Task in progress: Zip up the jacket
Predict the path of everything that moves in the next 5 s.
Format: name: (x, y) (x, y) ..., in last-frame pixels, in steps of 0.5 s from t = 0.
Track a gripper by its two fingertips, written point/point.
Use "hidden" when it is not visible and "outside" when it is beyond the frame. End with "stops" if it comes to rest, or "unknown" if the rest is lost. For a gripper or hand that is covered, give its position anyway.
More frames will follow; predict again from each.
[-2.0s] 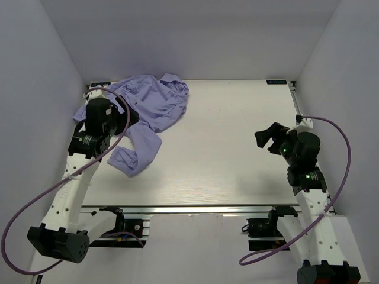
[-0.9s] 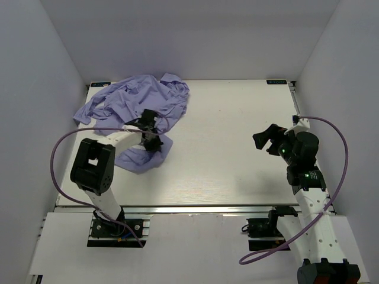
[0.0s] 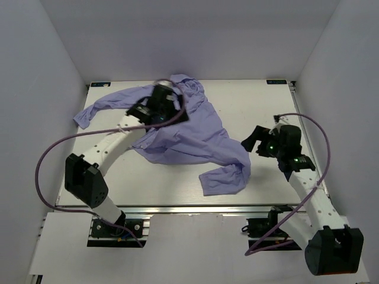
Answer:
lavender hooded jacket: (176, 128) (176, 128) (183, 133) (184, 138) (184, 138) (183, 134) (182, 133) (182, 133) (181, 136) (183, 139) (184, 140)
robot's left gripper: (169, 124)/(188, 119) (129, 141)/(141, 132) (152, 167)/(159, 163) (150, 134)/(167, 125) (157, 120)/(167, 117) (155, 115)/(155, 115) (157, 114)/(157, 114) (155, 114)/(155, 114) (152, 118)/(152, 118) (144, 117)/(158, 112) (173, 115)/(187, 119)
robot's right gripper: (242, 143)/(257, 146) (237, 163)/(242, 163) (252, 134)/(258, 136) (227, 134)/(245, 134) (192, 172)/(208, 168) (213, 170)/(213, 170) (184, 170)/(196, 167) (201, 160)/(201, 160) (210, 181)/(215, 178) (195, 161)/(210, 155) (207, 134)/(220, 133)

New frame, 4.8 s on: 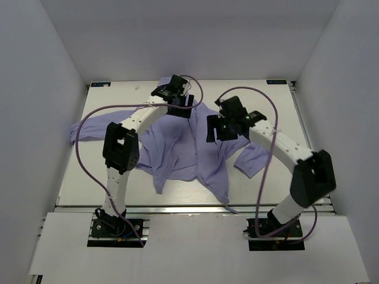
lavender hooded jacket: (184, 140) (184, 140) (184, 140) (187, 132) (187, 132) (187, 132) (187, 126) (189, 120) stops
robot's left gripper: (169, 113)/(185, 116) (170, 119)/(182, 122) (179, 118)/(179, 118) (162, 98)/(162, 98) (160, 111)/(176, 108) (166, 152)/(182, 150) (179, 157)/(194, 155) (179, 151)/(195, 148) (155, 157)/(171, 152) (155, 157)/(165, 153) (155, 153)/(155, 153)
robot's right gripper: (207, 140)/(221, 139) (197, 123)/(210, 122) (203, 120)/(203, 120) (230, 107)/(230, 107) (220, 105)/(233, 109) (200, 163)/(215, 159) (201, 164)/(216, 163) (214, 149)/(230, 148) (186, 172)/(201, 170) (185, 171)/(189, 171) (190, 164)/(190, 164)

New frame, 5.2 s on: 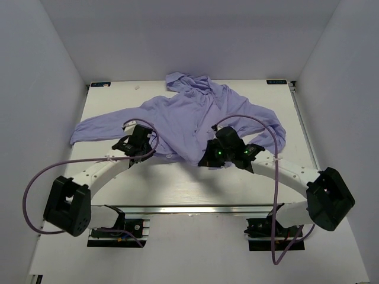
lavender hooded jacket: (187, 122) (186, 131) (184, 131) (184, 131) (184, 131) (184, 131) (183, 131) (182, 137) (182, 144) stops
robot's left gripper: (149, 153)/(149, 153) (143, 168)/(144, 168) (137, 158)/(153, 150) (142, 172)/(159, 167) (158, 166)/(172, 163) (167, 155)/(171, 154) (159, 146)/(159, 146) (127, 172)/(127, 172) (116, 175)/(135, 163) (158, 153)/(175, 146) (169, 139)/(185, 134)
robot's right gripper: (199, 164)/(199, 164) (216, 171)/(216, 171) (199, 143)/(199, 143) (202, 148)/(202, 148) (208, 145)/(208, 145) (211, 147)/(211, 147) (210, 149)/(210, 149) (208, 185)/(208, 185) (211, 176)/(228, 176) (210, 167)/(226, 166) (198, 190)/(213, 188)

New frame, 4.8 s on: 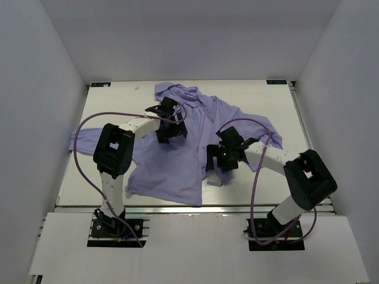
lavender hooded jacket: (182, 144) (181, 146) (182, 144) (183, 133) stops
robot's left gripper: (169, 142)/(185, 137) (169, 139)/(185, 134) (166, 135)/(181, 129) (164, 118)/(178, 112) (170, 125)/(186, 122) (164, 157)/(181, 155) (162, 157)/(179, 154) (162, 157)/(179, 153) (162, 160)/(179, 156) stops
robot's right gripper: (206, 171)/(222, 170) (197, 177)/(214, 175) (210, 154)/(226, 156) (225, 130)/(240, 134) (221, 140)/(238, 139) (217, 161)/(234, 160) (207, 164)/(222, 161) (214, 165)/(232, 163) (213, 173)/(230, 170) (215, 175)/(226, 175) (214, 175)/(224, 175)

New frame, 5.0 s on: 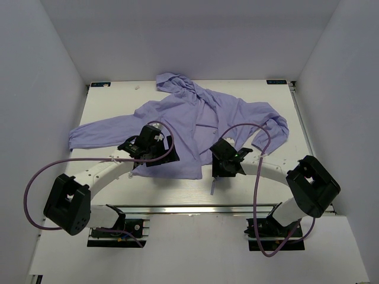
robot's left gripper: (162, 162)/(179, 159) (162, 163)/(179, 160) (163, 164)/(179, 160) (164, 164)/(180, 161) (164, 164)/(180, 161) (164, 165)/(180, 162) (174, 170)/(191, 169) (184, 174)/(200, 175) (182, 175)/(197, 176) (183, 175)/(195, 176) (183, 174)/(192, 175)
robot's right gripper: (214, 175)/(224, 175) (213, 175)/(224, 175) (215, 175)/(221, 175) (213, 174)/(221, 174) (212, 175)/(220, 175) (211, 176)/(211, 176) (214, 167)/(214, 167) (221, 168)/(221, 168) (222, 169)/(222, 169) stops

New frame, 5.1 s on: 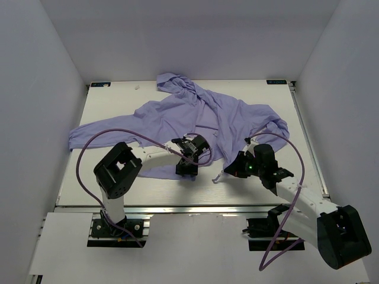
robot's left gripper: (183, 174)/(192, 175) (193, 173)/(193, 173) (198, 145)/(198, 145) (198, 149)/(198, 149) (201, 150)/(201, 150) (202, 151)/(202, 151) (201, 151)/(201, 151) (202, 149)/(202, 149) (202, 149)/(202, 149) (203, 149)/(203, 149) (200, 147)/(200, 147)
robot's right gripper: (225, 170)/(225, 170) (225, 170)/(225, 170) (216, 160)/(216, 160) (213, 153)/(213, 153) (211, 155)/(211, 155) (211, 154)/(211, 154) stops

